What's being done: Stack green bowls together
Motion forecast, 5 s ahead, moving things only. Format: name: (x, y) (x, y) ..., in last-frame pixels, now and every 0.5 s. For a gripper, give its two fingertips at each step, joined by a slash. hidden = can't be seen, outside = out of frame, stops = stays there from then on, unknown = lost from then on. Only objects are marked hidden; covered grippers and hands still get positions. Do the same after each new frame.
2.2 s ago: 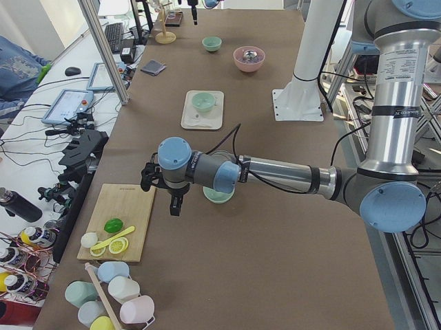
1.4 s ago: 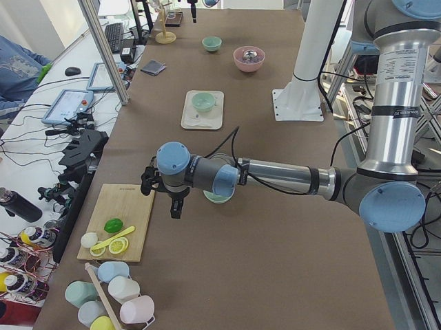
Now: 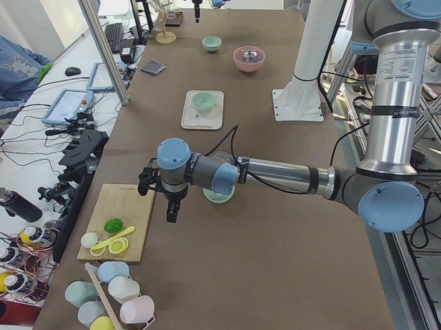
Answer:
green bowl: (212, 44) (212, 44) (212, 44) (212, 44) (211, 44) (206, 44) (195, 46) (195, 57) (197, 68) (199, 78) (200, 86)
left gripper: (171, 222)/(172, 219) (172, 218)/(174, 215) (173, 215)/(174, 211) (173, 212)/(174, 208) (173, 209)/(175, 205) (181, 208)/(182, 203) (197, 208)/(198, 201) (201, 199)/(202, 193) (202, 189)/(204, 185) (201, 172)/(203, 168) (196, 144)/(198, 141)
right gripper: (196, 23)/(198, 23) (197, 28)/(199, 28) (199, 34)/(201, 34) (206, 39)/(208, 38) (211, 42)/(213, 42) (205, 39)/(207, 39) (196, 40)/(198, 40) (197, 51)/(199, 50) (199, 62)/(202, 62) (199, 68)/(203, 67) (196, 67)/(202, 66)

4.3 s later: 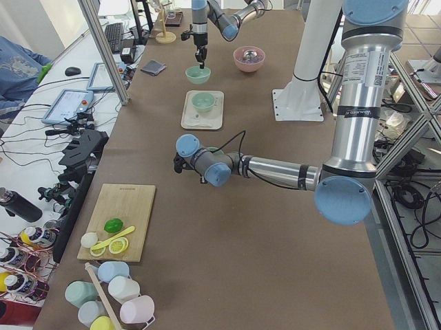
green bowl: (198, 75) (200, 83) (201, 90) (203, 98) stops
left gripper: (203, 184)/(205, 180) (198, 156)/(200, 153) (193, 128)/(195, 125) (188, 100)/(190, 97) (183, 103)/(184, 98) (178, 107)/(179, 100) (174, 124)/(175, 116) (170, 169)/(171, 162) (165, 212)/(167, 208) (160, 231)/(162, 227) (169, 229)/(171, 226)
right gripper: (201, 68)/(203, 68) (198, 67)/(202, 66) (195, 66)/(201, 65) (192, 65)/(200, 63) (189, 56)/(197, 55) (186, 47)/(193, 45) (184, 37)/(191, 36) (187, 27)/(191, 26) (190, 18)/(192, 18) (193, 17)/(195, 17) (195, 18)/(197, 18)

